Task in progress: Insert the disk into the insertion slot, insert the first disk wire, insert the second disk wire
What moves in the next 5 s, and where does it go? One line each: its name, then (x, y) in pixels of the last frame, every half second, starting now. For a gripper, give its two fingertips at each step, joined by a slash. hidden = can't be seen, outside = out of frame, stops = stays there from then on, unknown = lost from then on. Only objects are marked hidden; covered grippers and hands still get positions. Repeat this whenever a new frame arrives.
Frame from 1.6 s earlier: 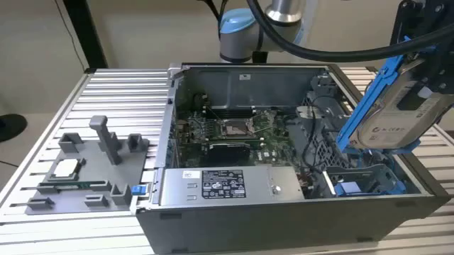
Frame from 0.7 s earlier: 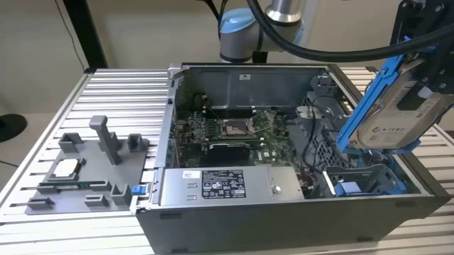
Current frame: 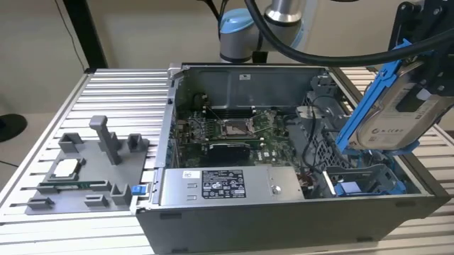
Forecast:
hard disk in blue caddy: (404, 104) (401, 109) (398, 113) (397, 115) (396, 117) (394, 120) (394, 121) (393, 122) (390, 126) (388, 130) (386, 134)
gripper: (397, 105)/(397, 105) (395, 110)/(395, 110) (394, 114)/(394, 114) (392, 118)/(392, 118) (391, 120)/(391, 120) (391, 120)/(391, 120) (391, 120)/(391, 120) (390, 121)/(390, 121) (388, 125)/(388, 125) (386, 128)/(386, 128) (384, 132)/(384, 132)

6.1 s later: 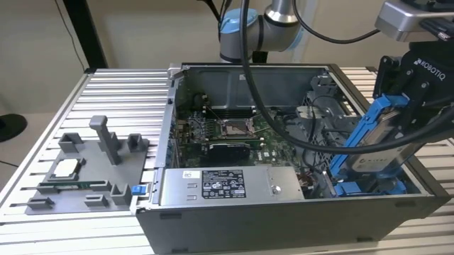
hard disk in blue caddy: (381, 142) (378, 146) (376, 149) (374, 153) (372, 156) (370, 160) (369, 161) (365, 168) (356, 183) stops
gripper: (381, 140)/(381, 140) (379, 143)/(379, 143) (377, 147)/(377, 147) (374, 151)/(374, 151) (371, 155)/(371, 155) (368, 159)/(368, 159) (367, 161)/(367, 161) (367, 161)/(367, 161) (358, 135)/(387, 179) (359, 133)/(389, 178) (361, 129)/(392, 173)

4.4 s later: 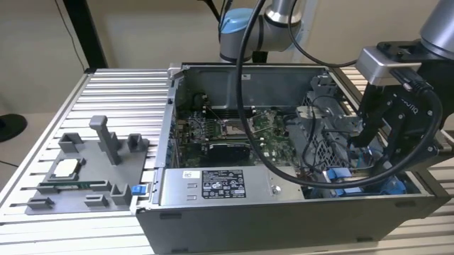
gripper: (358, 134)/(388, 178) (361, 130)/(391, 174) (363, 125)/(395, 170) (358, 122)/(389, 166) (351, 115)/(379, 156) (348, 111)/(375, 149) stops

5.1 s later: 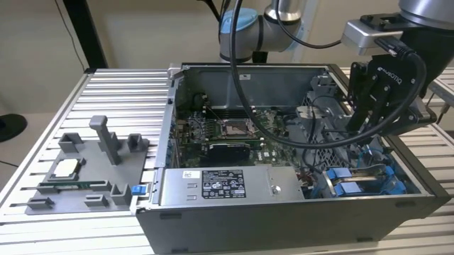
gripper: (346, 113)/(378, 152) (345, 114)/(377, 152) (348, 121)/(371, 149) (356, 137)/(356, 137) (355, 136)/(355, 136) (355, 136)/(355, 136) (344, 113)/(374, 152) (344, 113)/(373, 151) (344, 112)/(373, 151) (353, 135)/(353, 135) (353, 135)/(353, 135)

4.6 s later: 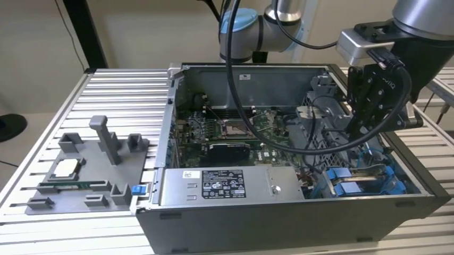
gripper: (353, 135)/(353, 135) (353, 135)/(353, 135) (354, 136)/(354, 136) (355, 137)/(355, 137) (356, 139)/(356, 139) (357, 140)/(357, 140) (357, 140)/(357, 140) (357, 140)/(357, 140) (361, 142)/(361, 142) (366, 146)/(366, 146) (371, 151)/(371, 151)

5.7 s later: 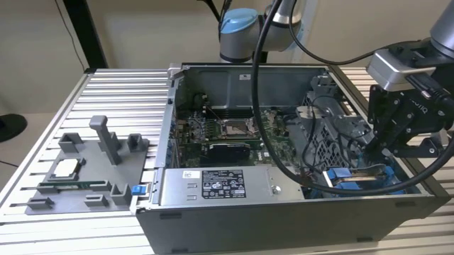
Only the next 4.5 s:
gripper: (373, 155)/(373, 155) (373, 155)/(373, 155) (375, 157)/(375, 157) (376, 159)/(376, 159) (376, 160)/(376, 160) (375, 162)/(375, 162) stops

